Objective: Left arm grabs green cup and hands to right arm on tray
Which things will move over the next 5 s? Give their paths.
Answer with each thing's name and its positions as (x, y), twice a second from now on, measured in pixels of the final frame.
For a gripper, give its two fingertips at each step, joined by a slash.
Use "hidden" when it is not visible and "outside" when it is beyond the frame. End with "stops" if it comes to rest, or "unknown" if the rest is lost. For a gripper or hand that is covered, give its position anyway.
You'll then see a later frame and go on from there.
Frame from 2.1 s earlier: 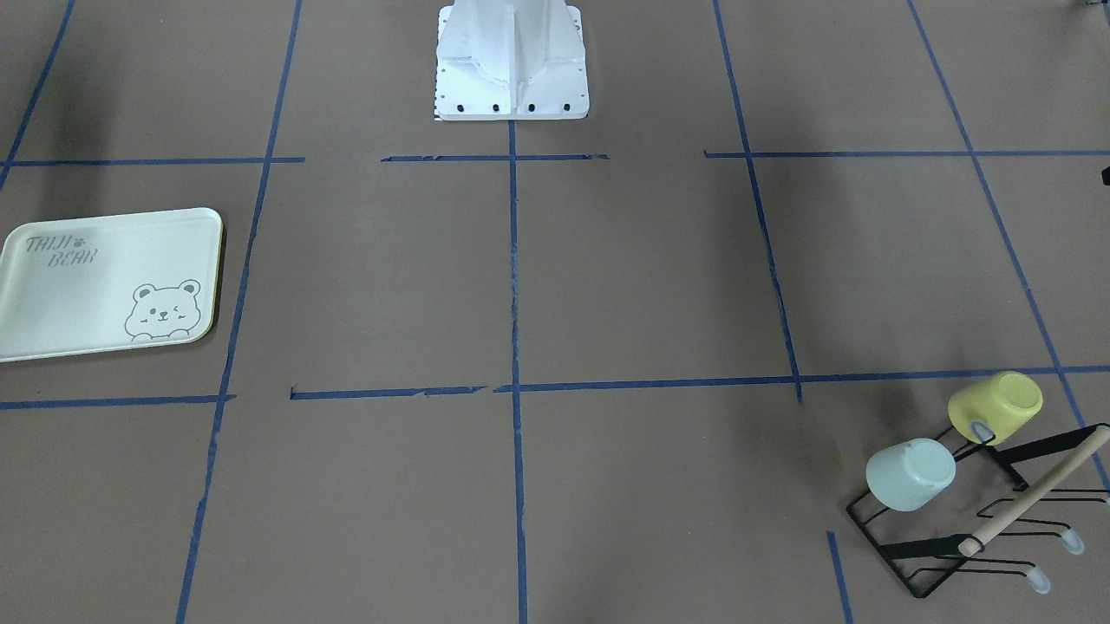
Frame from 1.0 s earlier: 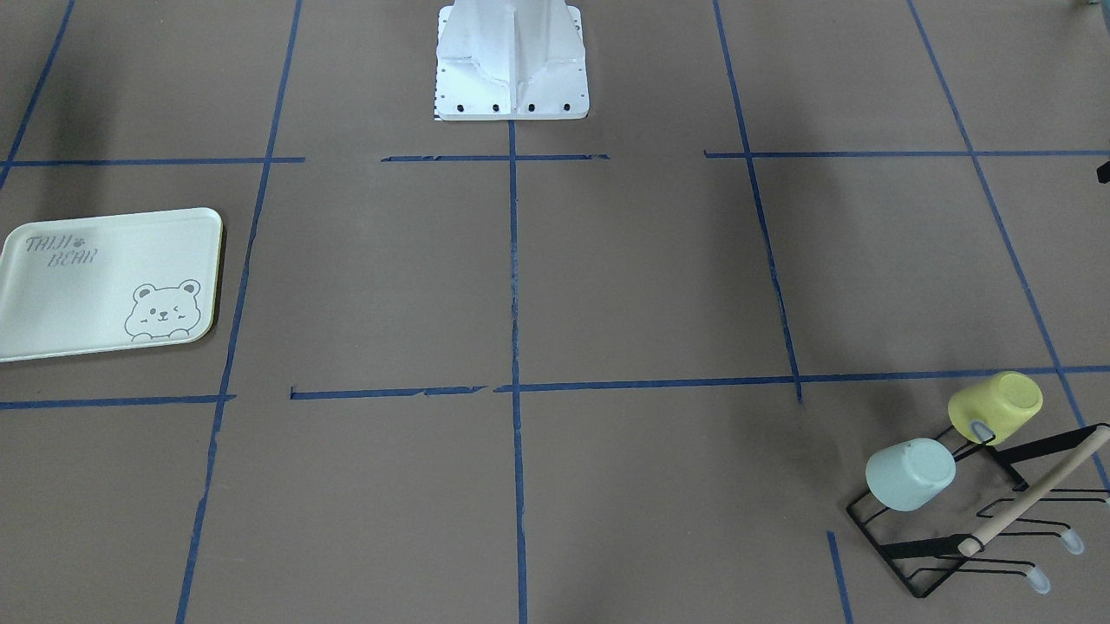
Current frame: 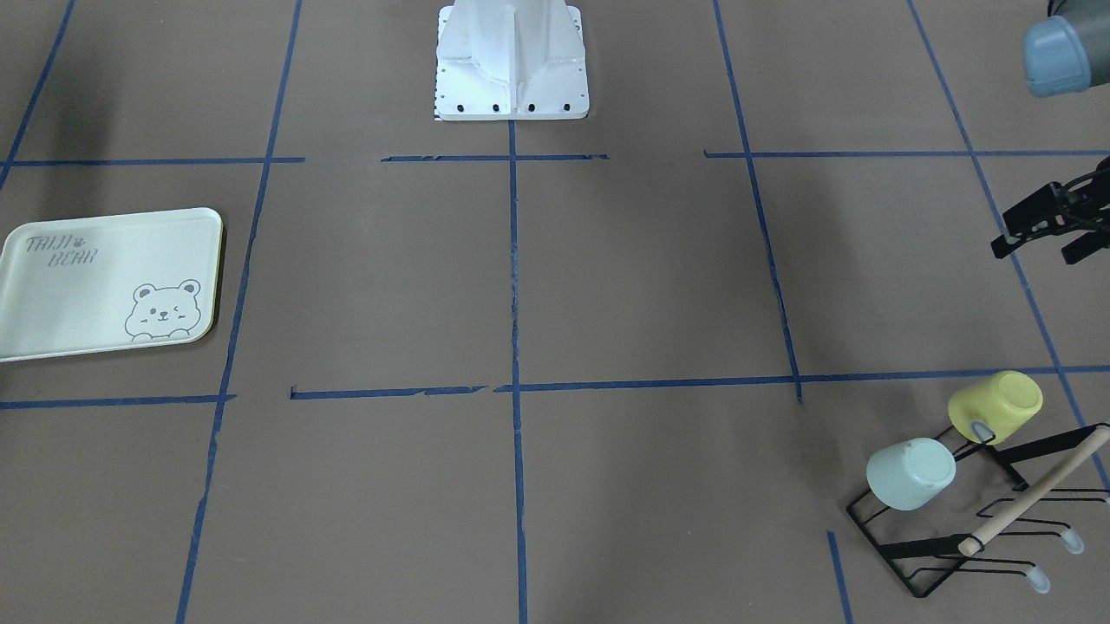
pale green cup: (911, 473) (911, 473) (911, 473) (911, 473) (915, 475) (920, 476) (951, 456) (939, 418) (757, 348) (634, 269) (553, 185)
robot's left gripper: (1065, 258)/(999, 253) (1004, 360)/(933, 369) (986, 435)/(909, 448) (972, 466)/(896, 479) (958, 468)/(885, 480) (946, 471)/(893, 480) (994, 464)/(939, 474) (998, 414)/(940, 421) (795, 346)/(746, 353) (623, 273)/(584, 269) (568, 204)/(541, 190)
robot's right gripper: outside outside outside outside outside outside outside outside (145, 209)/(85, 229) (340, 178)/(291, 200) (421, 65)/(390, 111)

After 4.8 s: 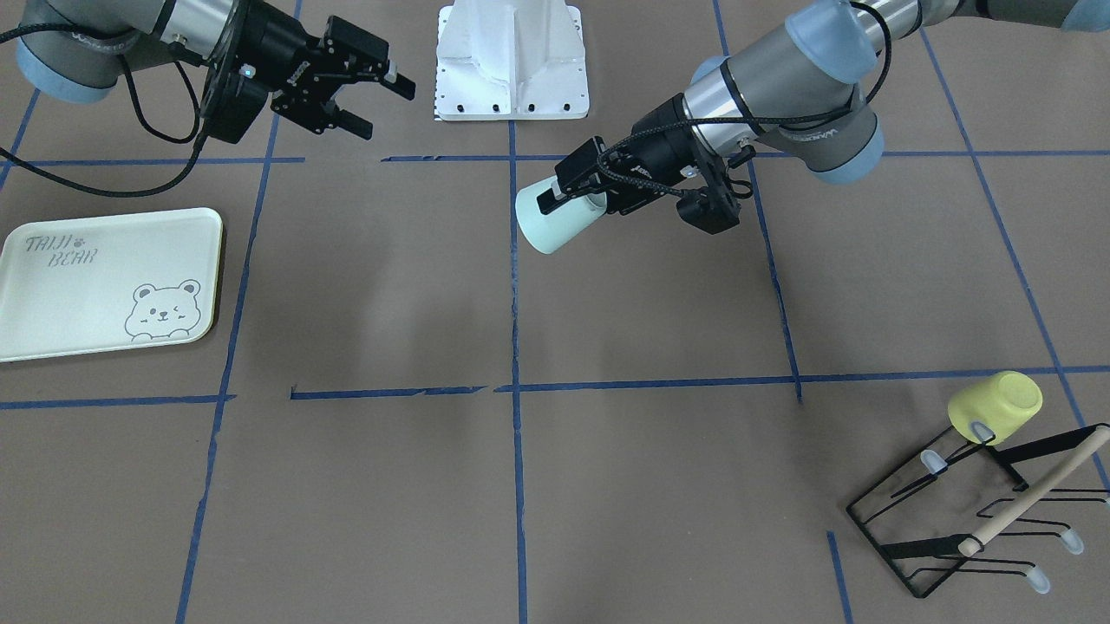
pale green cup: (560, 211) (538, 126) (528, 55) (527, 30) (524, 23) (521, 20) (518, 18) (515, 16) (520, 19) (524, 23) (529, 26)
robot's left gripper: (575, 221)/(543, 209) (548, 153)/(531, 132) (519, 68)/(520, 38) (518, 47)/(524, 16) (513, 44)/(520, 14) (505, 39)/(512, 10) (503, 34)/(510, 5) (503, 36)/(511, 6) (510, 41)/(523, 0) (512, 35)/outside (520, 40)/outside
robot's right gripper: (415, 101)/(376, 138) (425, 13)/(409, 73) outside/(444, 42) outside/(468, 27) outside/(483, 19) outside/(498, 12) outside/(511, 0) outside outside outside (506, 0)/(506, 3)

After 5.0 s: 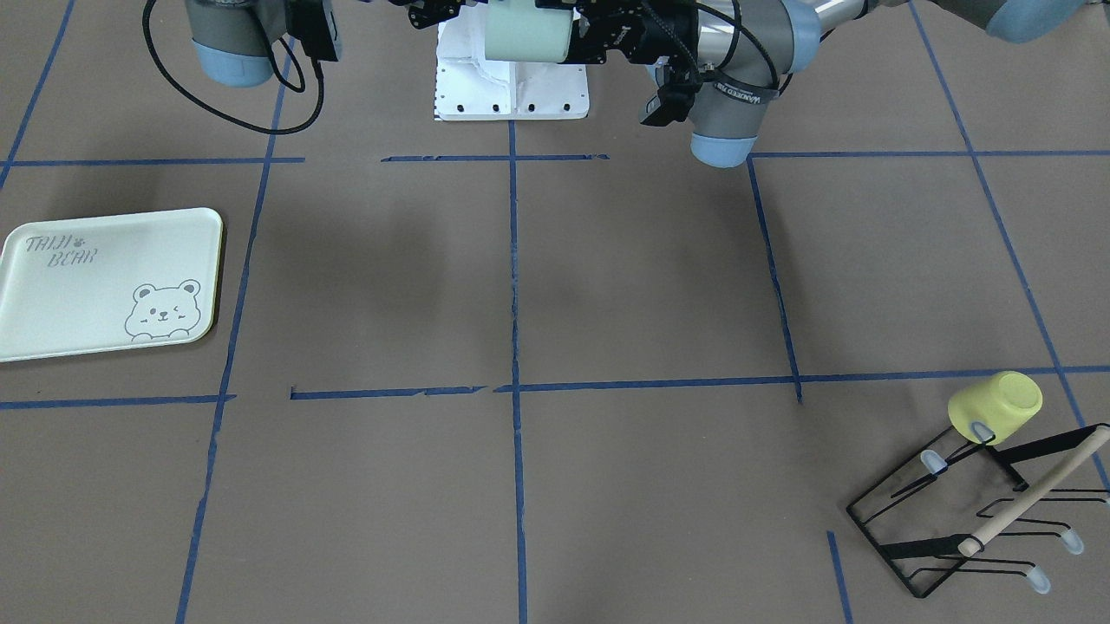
pale green cup: (529, 26) (516, 29) (459, 68) (392, 116) (302, 164) (185, 212) (83, 255) (82, 261) (81, 266) stops
robot's left gripper: (520, 40)/outside (533, 54)/(548, 14) (542, 69)/(557, 30) (577, 114)/(591, 77) (650, 220)/(641, 198) (727, 282)/(692, 273) (760, 274)/(710, 274) (772, 272)/(717, 271) stops
robot's right gripper: outside/(506, 2) (494, 6)/(494, 8) (483, 3)/(483, 5) (408, 52)/(408, 54) (294, 170)/(294, 171) (174, 242)/(173, 242) (107, 243)/(104, 243) (106, 240)/(103, 240) (114, 259)/(112, 259) (109, 267)/(107, 267) (114, 259)/(70, 262)

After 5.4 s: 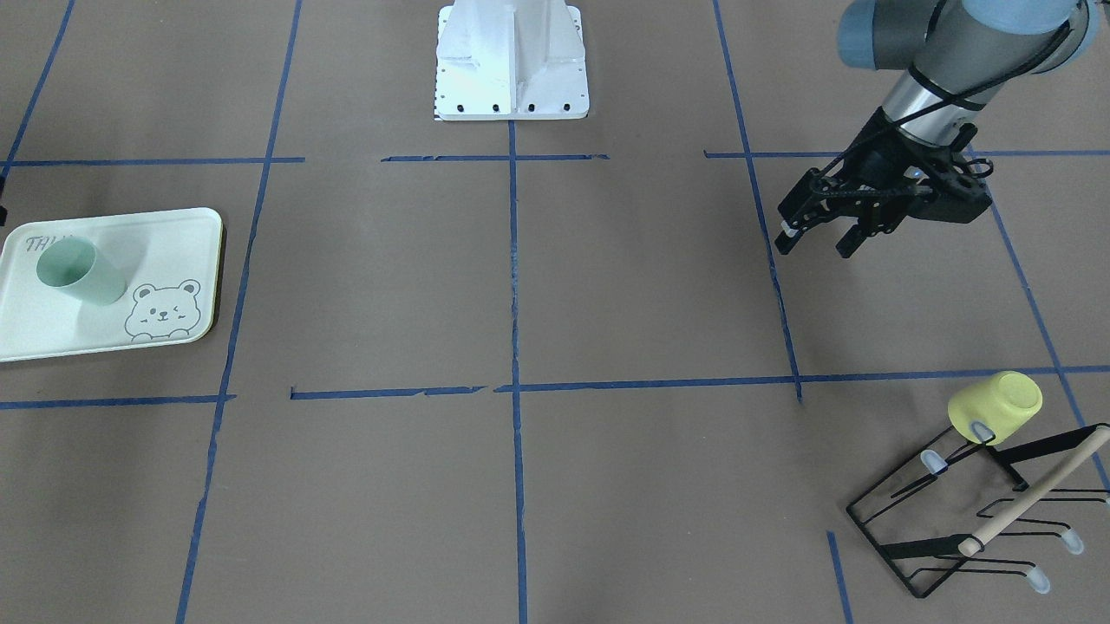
robot's left gripper: (838, 256)/(782, 252) (1010, 236)/(941, 227) outside/(1083, 184) outside/(1076, 148) outside/(1082, 141) outside/(1108, 152) outside outside stops
robot's right gripper: (21, 228)/outside outside outside outside outside outside outside outside outside outside outside

